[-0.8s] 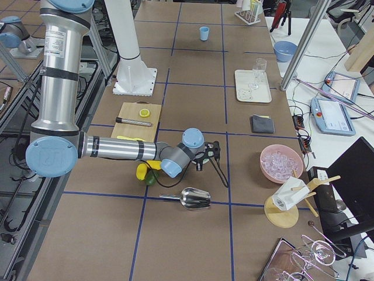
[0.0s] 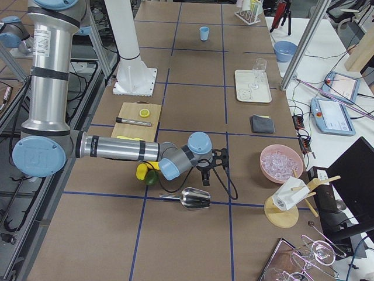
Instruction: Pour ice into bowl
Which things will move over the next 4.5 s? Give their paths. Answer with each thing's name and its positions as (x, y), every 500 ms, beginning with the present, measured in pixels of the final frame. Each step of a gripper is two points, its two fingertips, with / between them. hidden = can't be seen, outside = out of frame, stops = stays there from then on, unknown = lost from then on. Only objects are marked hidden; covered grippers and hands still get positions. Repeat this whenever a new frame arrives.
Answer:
robot's right gripper: (206, 164)/(207, 181) (208, 173)/(212, 192) (203, 173)/(207, 194) (201, 175)/(204, 196) (200, 173)/(203, 194) (199, 174)/(202, 195) (198, 175)/(201, 197) (198, 175)/(200, 197) (200, 175)/(201, 197) (202, 177)/(202, 199)

